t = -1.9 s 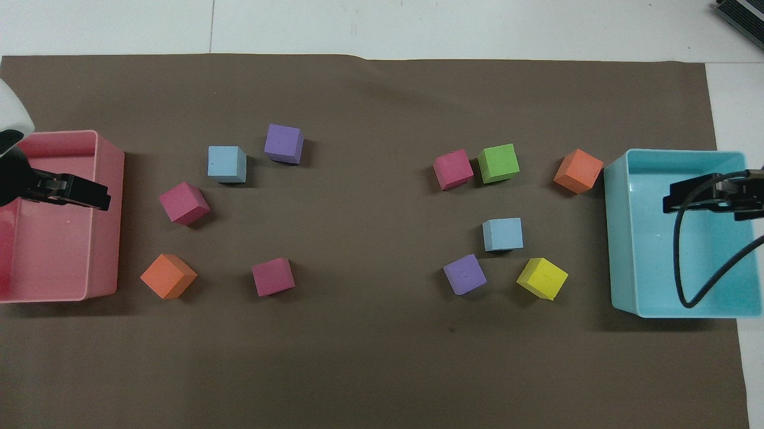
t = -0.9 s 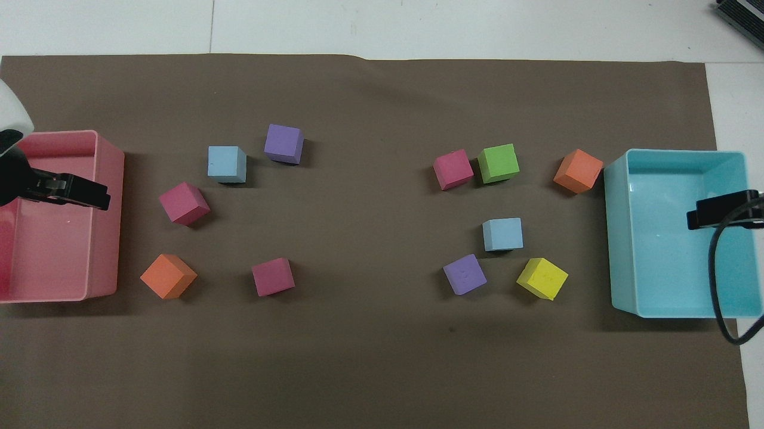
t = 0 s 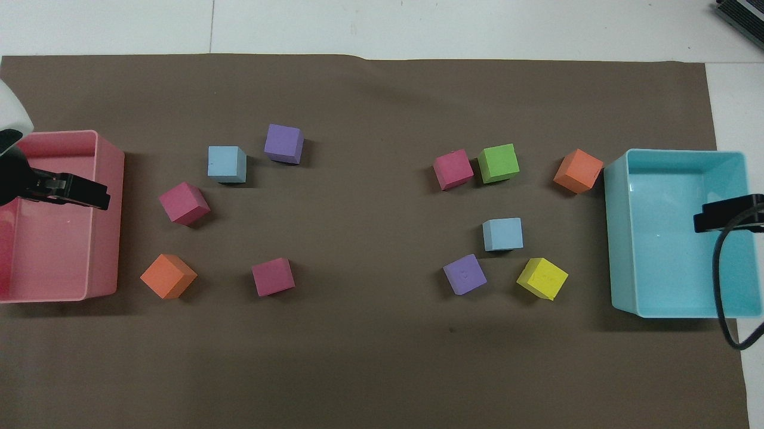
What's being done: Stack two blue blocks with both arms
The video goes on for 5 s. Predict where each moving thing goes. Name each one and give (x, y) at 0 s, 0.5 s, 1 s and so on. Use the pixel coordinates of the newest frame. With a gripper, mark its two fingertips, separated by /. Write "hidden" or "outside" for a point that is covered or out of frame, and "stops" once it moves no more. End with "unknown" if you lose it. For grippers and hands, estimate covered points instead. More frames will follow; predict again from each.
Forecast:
robot's right gripper: outside/(702, 223) outside/(700, 226) (753, 225)/(682, 225) (724, 217)/(658, 217) (661, 212)/(602, 216) (596, 208)/(544, 212) (558, 215)/(511, 219) (531, 224)/(489, 230) (524, 234)/(484, 241) (522, 237)/(484, 244) (514, 237)/(488, 241)

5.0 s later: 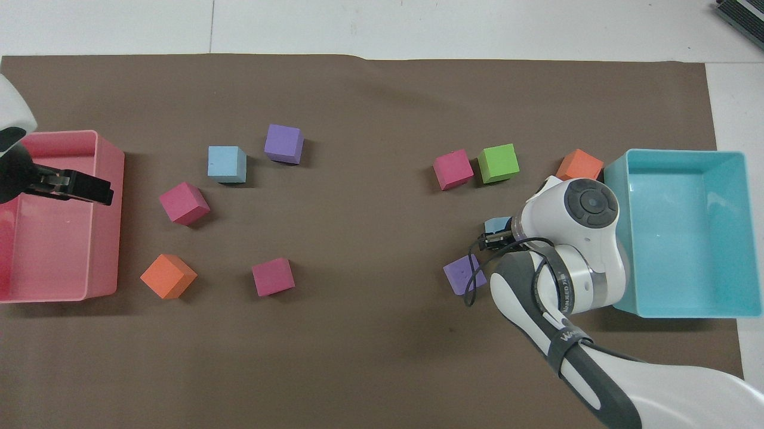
light blue block: (504, 232) (504, 229) (510, 208) (463, 192) (407, 198) hidden hidden hidden hidden hidden (369, 229)
robot's left gripper: (101, 191)/(35, 184) (100, 187)/(35, 179) (105, 181)/(40, 174) (121, 161)/(60, 154) (141, 144)/(83, 136) (187, 132)/(135, 123) (212, 123)/(163, 117) (223, 135)/(177, 129) (229, 147)/(186, 141) (244, 154)/(202, 151) (236, 150)/(193, 147)
robot's right gripper: (514, 236)/(488, 240) (522, 221)/(494, 224) (526, 214)/(495, 216) (473, 201)/(441, 198) (410, 211)/(380, 208) (378, 219)/(350, 217) (378, 232)/(350, 233) (381, 235)/(354, 238) (382, 236)/(353, 239) (387, 229)/(344, 234) (402, 208)/(354, 211)

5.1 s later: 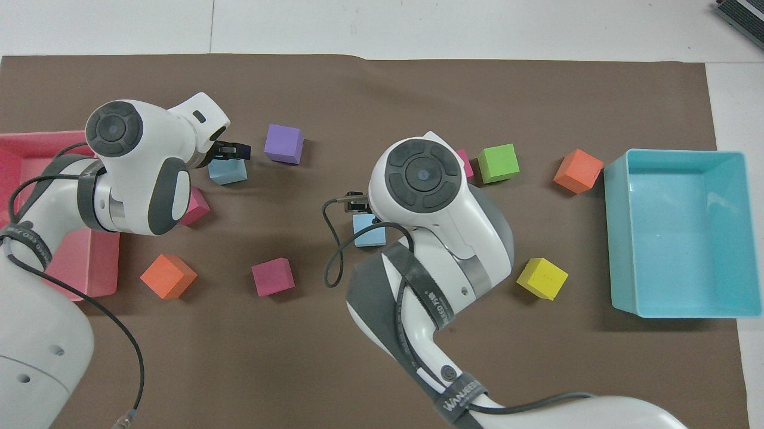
light blue block: (227, 166) (228, 164) (227, 164) (223, 164) (240, 170) (284, 185) hidden hidden hidden hidden hidden
robot's left gripper: (237, 150)/(195, 147) (241, 161)/(199, 160) (237, 165)/(206, 166) (233, 164)/(208, 165) (252, 173)/(224, 173) (306, 186)/(278, 187) (357, 206)/(329, 207) (375, 217)/(348, 218) (380, 220)/(353, 222) stops
robot's right gripper: (414, 204)/(364, 205) (436, 206)/(389, 203) (437, 207)/(396, 205) (420, 211)/(395, 210) (401, 216)/(401, 216) stops

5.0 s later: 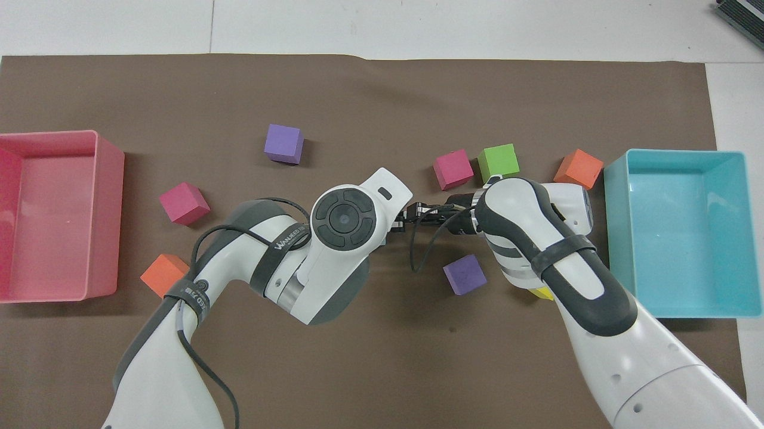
robot's left gripper: (380, 222)/(353, 224) (381, 225)/(355, 226) (380, 226)/(354, 227) (380, 226)/(354, 227) (381, 225)/(354, 227) (381, 225)/(354, 226) (390, 224)/(345, 227) (380, 209)/(332, 214) (276, 201)/(221, 199) (177, 198)/(117, 193) (78, 194)/(10, 188)
robot's right gripper: (396, 217)/(396, 217) (396, 217)/(396, 217) (396, 217)/(396, 217) (396, 217)/(396, 217) (396, 217)/(396, 217) (396, 217)/(396, 217) (396, 217)/(396, 217) (396, 214)/(395, 214) (412, 209)/(412, 209) (464, 195)/(463, 195) (535, 186)/(507, 188)

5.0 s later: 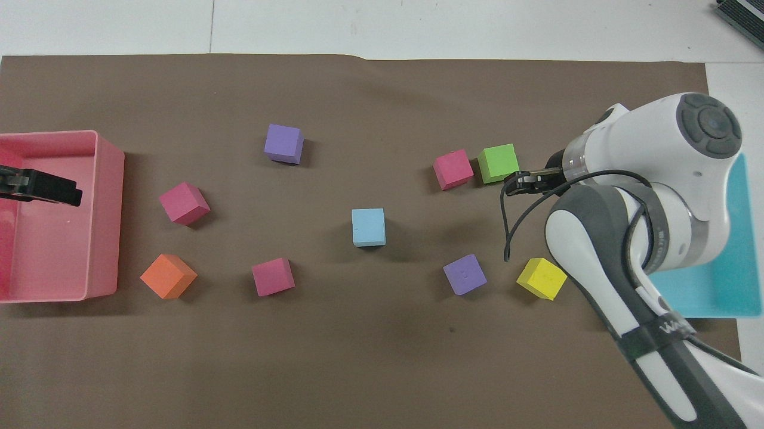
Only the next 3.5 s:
robot's left gripper: (73, 195)/(5, 189) (53, 196)/outside (71, 205)/(6, 200) (71, 197)/(4, 190) stops
robot's right gripper: (540, 187)/(510, 188) (625, 199)/(574, 198) (703, 212)/(647, 206) (752, 214)/(687, 208) outside/(707, 214) outside/(722, 231) outside/(712, 235) outside/(710, 235)

